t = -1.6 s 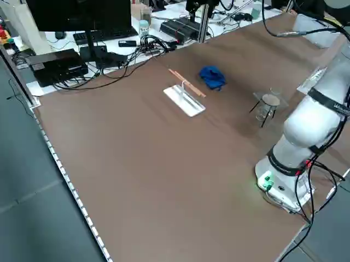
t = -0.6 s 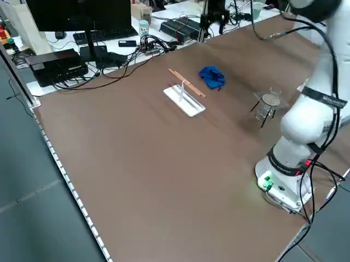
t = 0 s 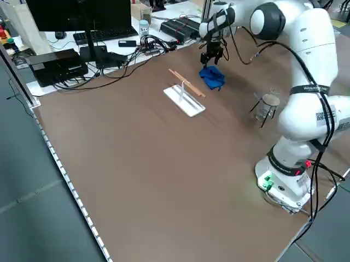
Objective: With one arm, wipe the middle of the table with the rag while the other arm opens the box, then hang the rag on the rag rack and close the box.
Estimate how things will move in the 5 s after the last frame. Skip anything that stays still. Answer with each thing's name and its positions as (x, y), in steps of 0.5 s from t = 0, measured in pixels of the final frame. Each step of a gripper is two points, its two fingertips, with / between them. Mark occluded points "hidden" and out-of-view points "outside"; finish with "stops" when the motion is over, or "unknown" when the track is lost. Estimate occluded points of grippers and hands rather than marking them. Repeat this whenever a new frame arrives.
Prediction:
blue rag: (212, 77) (217, 76) (223, 74) (233, 69) (244, 63) (248, 61) (253, 60) (253, 57) (248, 52) (244, 52) (240, 55)
black two-finger gripper: (205, 67)/(216, 64) (212, 67)/(218, 65) (220, 66)/(222, 65) (231, 61)/(233, 60) (242, 56)/(244, 55) (245, 55)/(247, 54) (249, 54)/(251, 53) (249, 51)/(251, 51) (243, 48)/(246, 47) (239, 47)/(241, 47) (236, 49)/(238, 49)

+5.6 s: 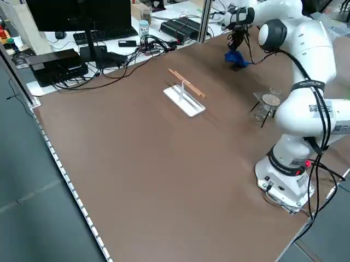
blue rag: (236, 58) (221, 57) (206, 55) (193, 56) (184, 61) (179, 65) (180, 68) (181, 71) (181, 74) stops
black two-finger gripper: (231, 51)/(234, 51) (217, 46)/(219, 45) (202, 40)/(205, 40) (189, 40)/(192, 39) (179, 46)/(181, 46) (173, 52)/(176, 52) (174, 58)/(177, 57) (176, 63)/(179, 62) (176, 66)/(179, 66) (175, 68)/(180, 67) (173, 68)/(182, 66)

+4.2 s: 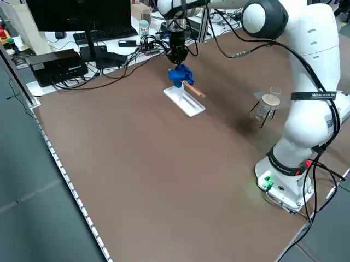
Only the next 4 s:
black two-finger gripper: (177, 68)/(179, 67) (174, 68)/(181, 66) (172, 68)/(183, 66) (172, 45)/(186, 42) outside outside outside outside outside

